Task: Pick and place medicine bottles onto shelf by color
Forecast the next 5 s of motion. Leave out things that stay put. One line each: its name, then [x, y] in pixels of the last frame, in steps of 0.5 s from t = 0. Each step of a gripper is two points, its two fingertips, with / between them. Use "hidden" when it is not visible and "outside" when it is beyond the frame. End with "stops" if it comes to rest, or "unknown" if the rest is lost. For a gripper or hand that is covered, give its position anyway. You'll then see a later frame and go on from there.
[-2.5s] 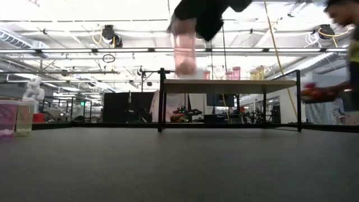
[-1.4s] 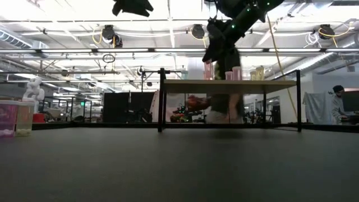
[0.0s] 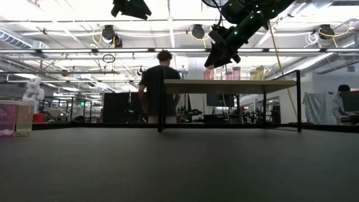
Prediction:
teal medicine bottle: hidden hidden hidden hidden hidden hidden hidden hidden [214, 43] [182, 63] [185, 69]
left gripper: [147, 19]/[151, 13] [144, 20]/[148, 15] [139, 21]/[144, 14] outside outside outside outside [157, 3]/[160, 1] [153, 19]/[159, 12] [139, 35]/[144, 31] [133, 40]/[138, 38]
right gripper: [204, 67]/[212, 68] [214, 44]/[219, 49] [241, 15]/[242, 26] outside outside outside outside outside [213, 33]/[216, 27] [179, 55]/[183, 57] [182, 62]/[186, 63]

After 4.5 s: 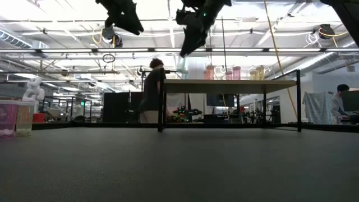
teal medicine bottle: [182, 63] [185, 69] [186, 72] stops
left gripper: [139, 35]/[144, 31] [133, 40]/[138, 38] [131, 40]/[136, 38] [130, 40]/[135, 38] [124, 31]/[128, 28] [113, 16]/[117, 11] outside outside outside [70, 38]/[76, 31] [39, 70]/[49, 67]
right gripper: [179, 55]/[183, 57] [182, 62]/[186, 63] [184, 66]/[188, 68] [184, 68]/[189, 70] [186, 48]/[190, 53] [190, 14]/[192, 25] outside outside outside [236, 15]/[240, 16] [191, 16]/[197, 15]

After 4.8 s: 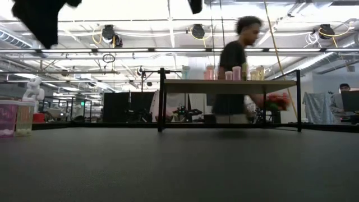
yellow medicine bottle: [24, 119] [25, 118] [22, 126] [21, 129] [21, 129] [26, 129] [84, 105] [161, 43] [193, 44] [207, 58] [210, 64]
left gripper: [48, 49]/[57, 45] [27, 102]/[39, 101] [29, 107]/[37, 107] [21, 114]/[35, 114] [16, 130]/[36, 125] [29, 137]/[42, 132] [98, 103]/[102, 99] [173, 25]/[170, 29] [206, 18]/[203, 24] [214, 32]/[207, 40] [215, 39]/[206, 47]
right gripper: [193, 14]/[200, 12] [188, 20]/[194, 18] [190, 23]/[196, 21] [190, 27]/[197, 25] [191, 30]/[197, 28] [192, 30]/[197, 29] [206, 25]/[210, 22] [226, 12]/[207, 6] [212, 12]/[205, 3] [223, 36]/[209, 26] [218, 46]/[206, 34]

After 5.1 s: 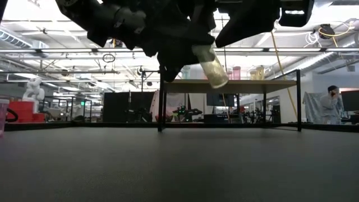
yellow medicine bottle: [210, 65] [191, 100] [175, 112] [166, 120] [166, 120] [166, 120] [168, 111] [185, 67] [247, 18] [273, 25] [260, 36]
left gripper: [215, 40]/[205, 48] [198, 81]/[187, 86] [189, 99]/[181, 100] [172, 89]/[165, 88] [145, 36]/[140, 16] [137, 31]/[134, 5] [135, 34]/[133, 9] [137, 36]/[137, 14] [153, 34]/[164, 17] [167, 34]/[179, 18] [160, 32]/[170, 21]
right gripper: [216, 47]/[205, 35] [232, 38]/[202, 40] [224, 30]/[195, 33] [187, 49]/[177, 47] [166, 94]/[157, 95] [160, 101]/[152, 104] [166, 99]/[164, 96] [182, 54]/[181, 58] [246, 6]/[242, 12] [271, 12]/[273, 20] [256, 28]/[262, 34]

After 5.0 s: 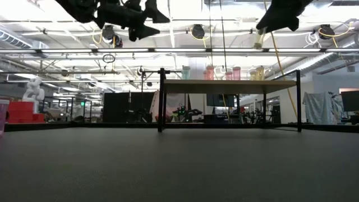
yellow medicine bottle: [260, 36] [258, 30] [257, 24] [263, 31] [264, 40] [266, 54] [266, 72] [261, 66] [265, 67] [265, 72] [265, 72]
left gripper: [160, 32]/[170, 21] [165, 27]/[175, 16] [171, 22]/[179, 11] [173, 19]/[181, 8] [173, 19]/[182, 7] [174, 23]/[182, 12] stops
right gripper: [256, 28]/[262, 34] [255, 22]/[260, 28] [253, 16]/[259, 22] [258, 22]/[265, 27] [259, 32]/[266, 34] [260, 48]/[266, 50] [260, 65]/[266, 67] [257, 56]/[264, 58] [260, 60]/[267, 62] [261, 67]/[269, 69] [261, 61]/[269, 65]

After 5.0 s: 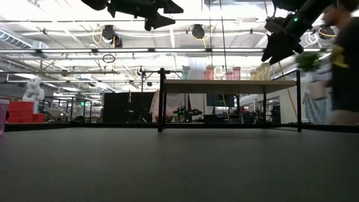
left gripper: [176, 22]/[183, 11] [168, 10]/[166, 7] outside outside outside [164, 16]/[171, 8] outside outside outside outside outside
right gripper: [261, 61]/[269, 65] [261, 37]/[268, 43] [259, 28]/[268, 32] [257, 19]/[268, 21] outside outside outside outside outside [20, 58]/[24, 56] [13, 23]/[46, 47]

